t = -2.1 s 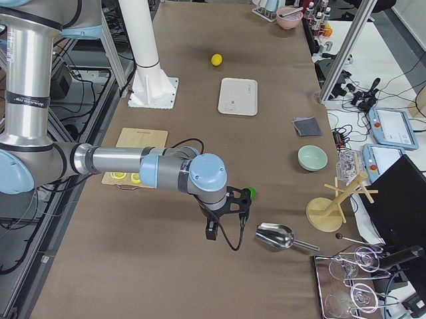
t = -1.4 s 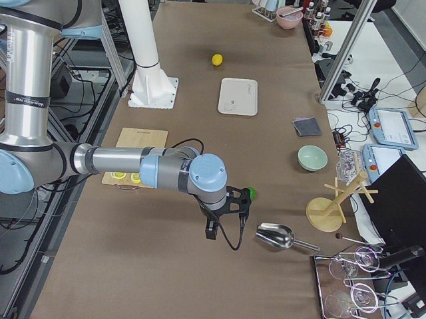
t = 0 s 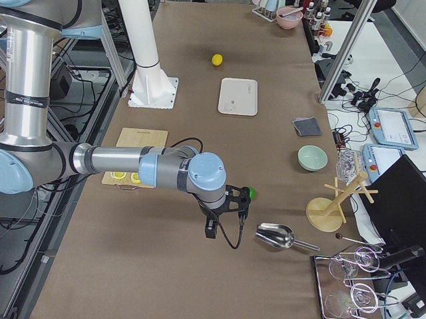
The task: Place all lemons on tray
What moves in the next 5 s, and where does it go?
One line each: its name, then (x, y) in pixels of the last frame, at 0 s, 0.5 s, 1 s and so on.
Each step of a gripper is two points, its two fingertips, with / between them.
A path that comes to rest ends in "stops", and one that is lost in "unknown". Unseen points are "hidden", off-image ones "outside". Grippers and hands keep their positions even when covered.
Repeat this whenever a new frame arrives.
robot's left gripper: outside outside outside outside outside outside outside/(249, 3) (258, 2)/(254, 7) stops
robot's right gripper: (217, 206)/(214, 232) (217, 206)/(214, 232) (218, 205)/(214, 231) (218, 205)/(214, 231) (222, 201)/(220, 226) (231, 187)/(235, 209) (240, 186)/(248, 206) (248, 176)/(258, 195) (244, 182)/(255, 199) (241, 184)/(252, 200) (243, 188)/(250, 198)

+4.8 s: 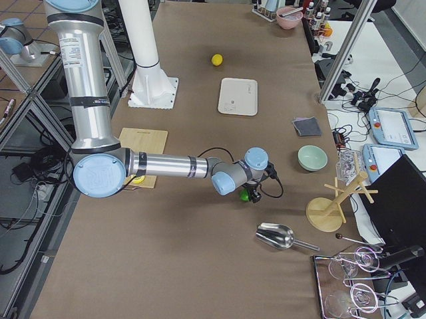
green lime: (247, 195) (251, 181) (255, 168) (257, 157) (258, 149) (258, 140) (257, 132) (256, 125) (254, 117) (251, 107) (248, 102)
robot's left gripper: (258, 4)/(254, 9) (258, 4)/(254, 9) (256, 17)/(250, 21) (249, 27)/(245, 30) (239, 39)/(238, 41) (231, 47)/(228, 49) (225, 42)/(225, 45) (220, 40)/(224, 46) (216, 45)/(224, 50) (214, 49)/(224, 53) (210, 54)/(220, 58)
robot's right gripper: (242, 185)/(251, 200) (246, 185)/(252, 194) (253, 166)/(258, 176) (256, 150)/(260, 159) (256, 140)/(259, 149) (257, 135)/(260, 144) (257, 132)/(260, 142) (255, 123)/(258, 132) (252, 114)/(255, 122) (250, 104)/(253, 112) (246, 97)/(250, 105)

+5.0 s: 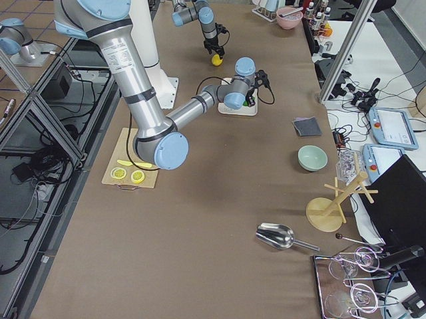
green lime: (248, 102) (246, 100) (244, 98) (242, 97) (240, 98) (238, 98) (240, 97) (242, 99) (244, 101) (243, 102) hidden
yellow lemon: (217, 60) (217, 58) (218, 57) (222, 59) (230, 66) (239, 72) hidden hidden hidden hidden (240, 85)
robot's left gripper: (210, 54)/(220, 59) (209, 56)/(218, 61) (210, 57)/(218, 62) (217, 52)/(223, 56) (227, 60)/(231, 64) (235, 72)/(235, 76) (238, 77)/(237, 82) (240, 79)/(238, 84) (242, 75)/(240, 81) (253, 56)/(251, 62) (262, 38)/(257, 45)
robot's right gripper: (246, 97)/(249, 105) (244, 95)/(248, 103) (243, 94)/(247, 102) (240, 92)/(244, 99) (236, 93)/(239, 101) (236, 95)/(238, 103) (239, 94)/(240, 102) (242, 95)/(243, 103) (243, 91)/(244, 104) (255, 91)/(258, 104) (264, 117)/(268, 131)

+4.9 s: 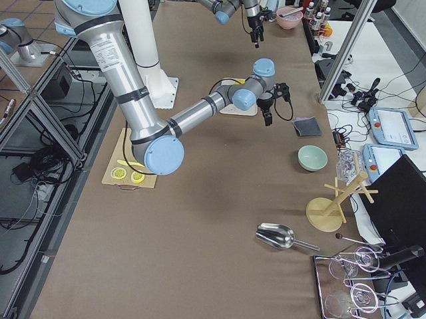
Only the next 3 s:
robot's left gripper: (261, 41)/(256, 48) (259, 31)/(255, 38) (255, 16)/(251, 23) outside outside stops
robot's right gripper: (262, 110)/(267, 124) (263, 137)/(266, 153) (255, 169)/(259, 188) (242, 193)/(246, 216) (232, 202)/(234, 225) (226, 206)/(228, 230) (226, 206)/(227, 229)

